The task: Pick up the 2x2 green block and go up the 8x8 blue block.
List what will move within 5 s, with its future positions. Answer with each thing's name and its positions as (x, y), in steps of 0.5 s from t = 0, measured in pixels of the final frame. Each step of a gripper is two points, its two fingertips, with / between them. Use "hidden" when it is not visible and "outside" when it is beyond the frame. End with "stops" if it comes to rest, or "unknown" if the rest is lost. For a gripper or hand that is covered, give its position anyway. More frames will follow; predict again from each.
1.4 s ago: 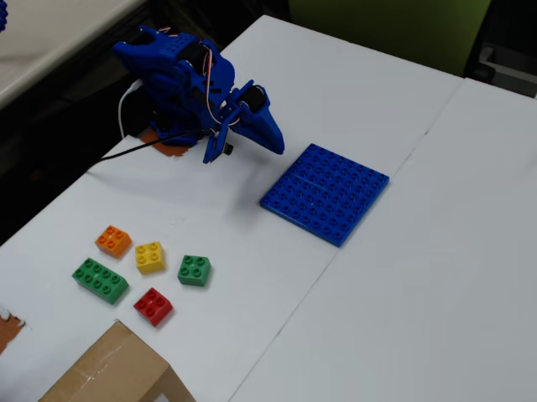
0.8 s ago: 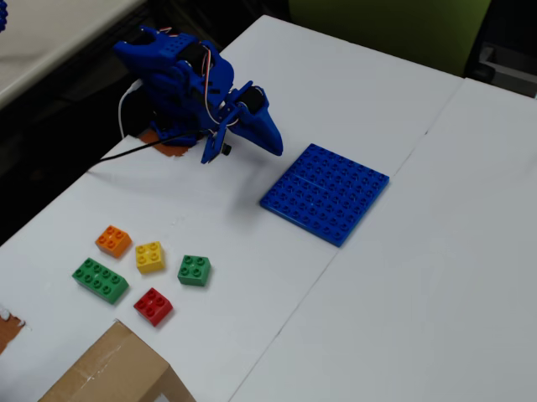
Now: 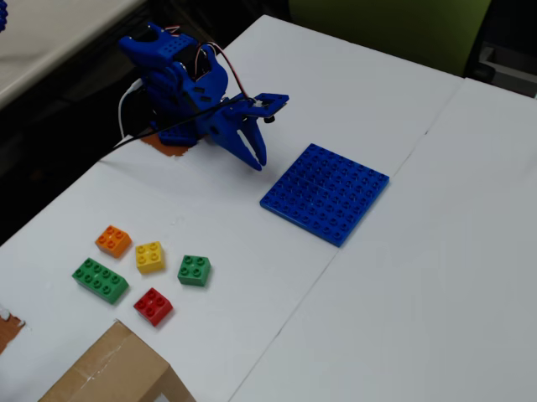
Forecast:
green 2x2 block: (194, 271) (194, 271) (194, 271) (194, 271) (194, 271) (194, 271) (194, 271) (193, 271) (190, 271) (193, 265) (217, 199)
blue robot gripper: (259, 170)/(263, 164) (231, 190)/(256, 181) (203, 209)/(249, 198) (175, 229)/(243, 215) (162, 247)/(236, 239) (158, 261)/(223, 258) (164, 266)/(217, 266) (171, 268)/(213, 268) (175, 270)/(206, 270) (179, 265)/(209, 264) (206, 206)/(227, 193)

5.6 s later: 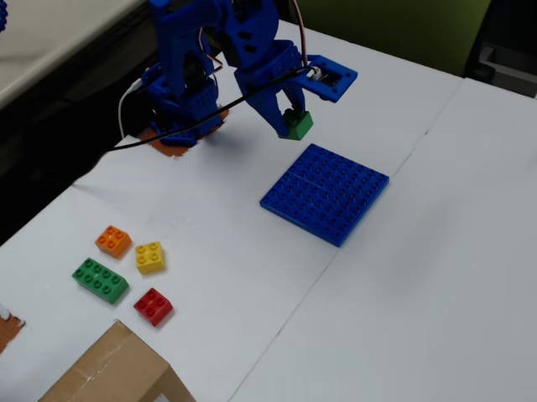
green 2x2 block: (296, 124) (319, 125) (336, 126) (332, 126) (322, 137) (322, 141) stops
blue robot gripper: (284, 136)/(300, 116) (308, 137)/(322, 117) (327, 138)/(339, 117) (323, 138)/(336, 117) (312, 147)/(326, 128) (311, 152)/(327, 133) stops

